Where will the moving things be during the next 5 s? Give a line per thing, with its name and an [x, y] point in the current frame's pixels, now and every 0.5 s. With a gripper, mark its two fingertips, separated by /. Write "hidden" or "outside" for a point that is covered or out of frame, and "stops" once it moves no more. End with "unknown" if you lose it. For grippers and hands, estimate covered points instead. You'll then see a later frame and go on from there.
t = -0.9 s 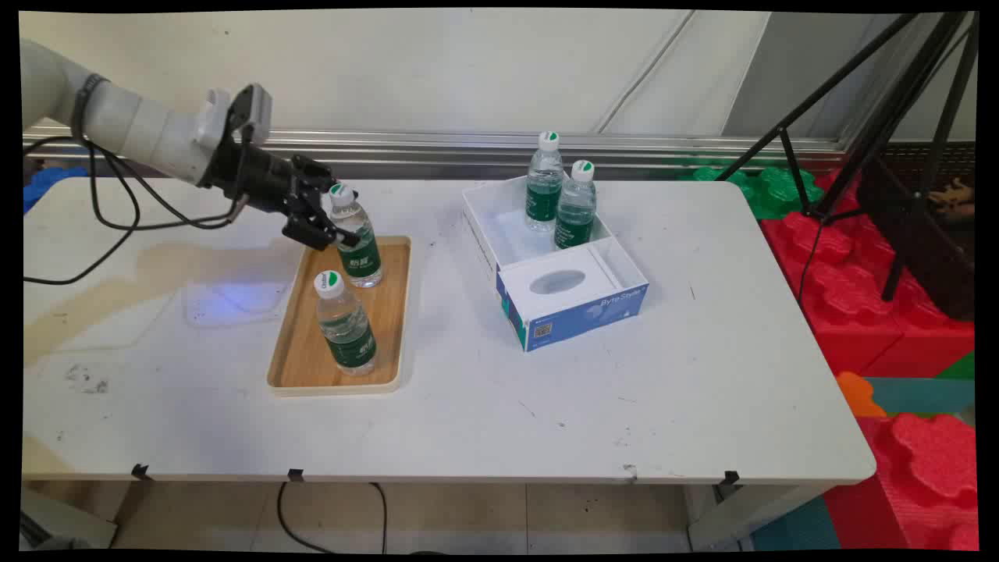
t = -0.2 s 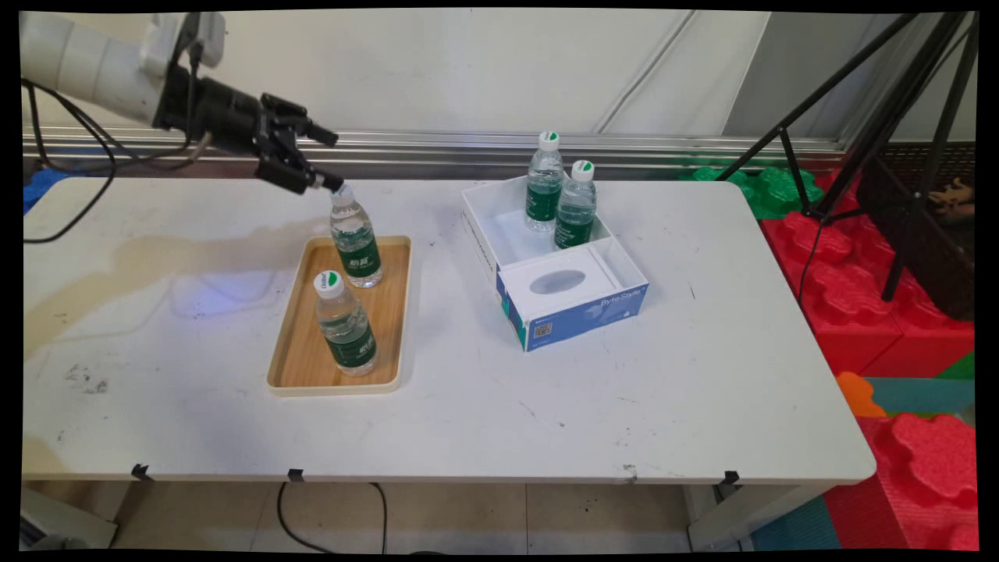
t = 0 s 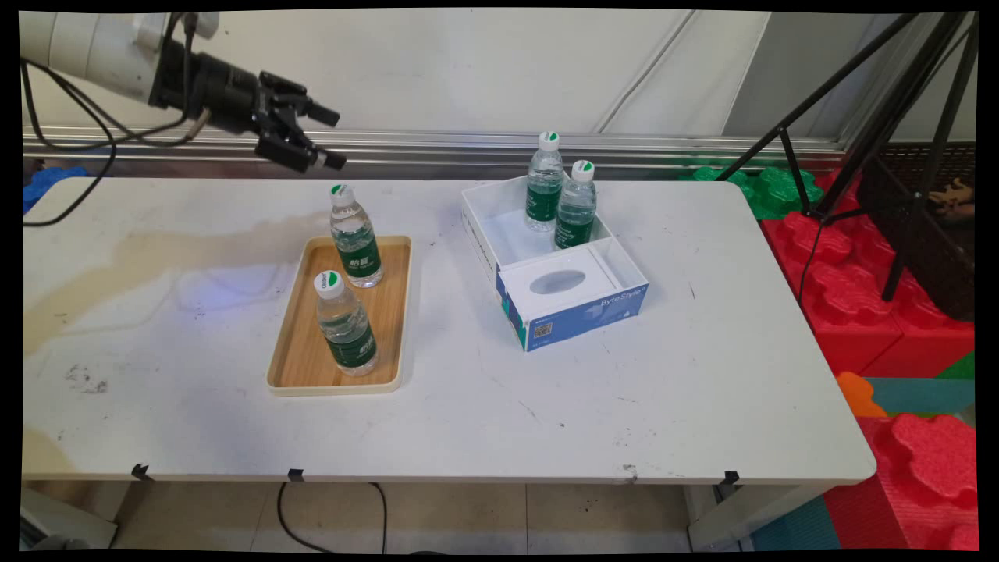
clear water bottle with green label: [543, 183] [543, 183] [543, 183] [543, 183] [543, 182] [543, 181] [543, 180] [540, 169] [531, 153] [506, 127] [460, 93]
black two-finger gripper: [343, 162]/[337, 119] [392, 130]/[382, 88] [460, 139]/[450, 100] [499, 159]/[487, 122] [527, 175]/[515, 139] [542, 183]/[531, 149] [557, 190]/[546, 158] [555, 179]/[545, 149] [547, 162]/[538, 134] [522, 137]/[514, 108] [477, 103]/[469, 72]

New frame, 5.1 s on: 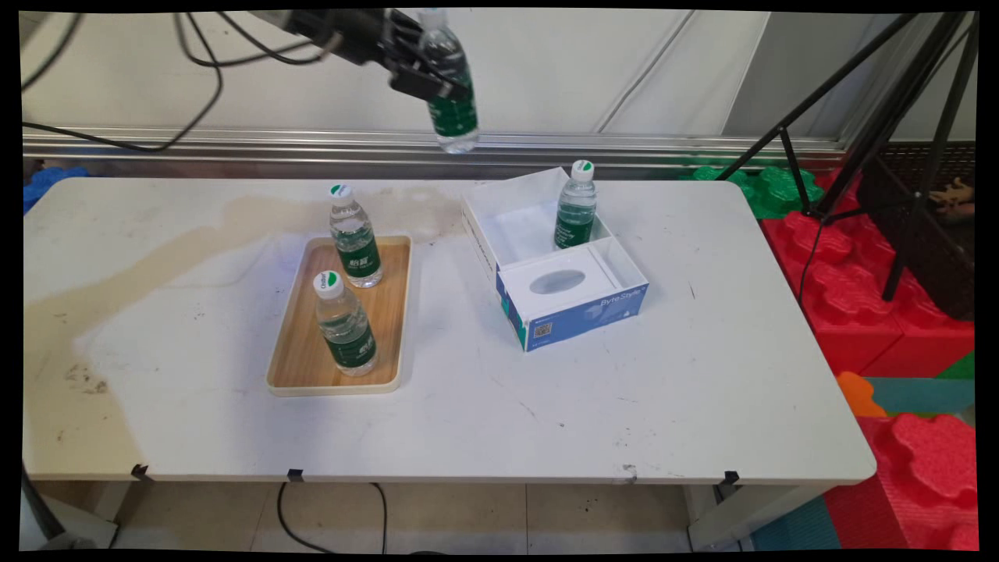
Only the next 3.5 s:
clear water bottle with green label: [448, 84] [379, 59] [297, 81] [268, 138] [247, 199] [247, 251] [263, 289] [279, 304]
black two-finger gripper: [465, 94]/[457, 62] [393, 66]/[387, 30] [308, 89]/[303, 47] [278, 149]/[275, 104] [257, 214]/[255, 167] [256, 269]/[255, 223] [274, 305]/[271, 262] [291, 318]/[287, 277]

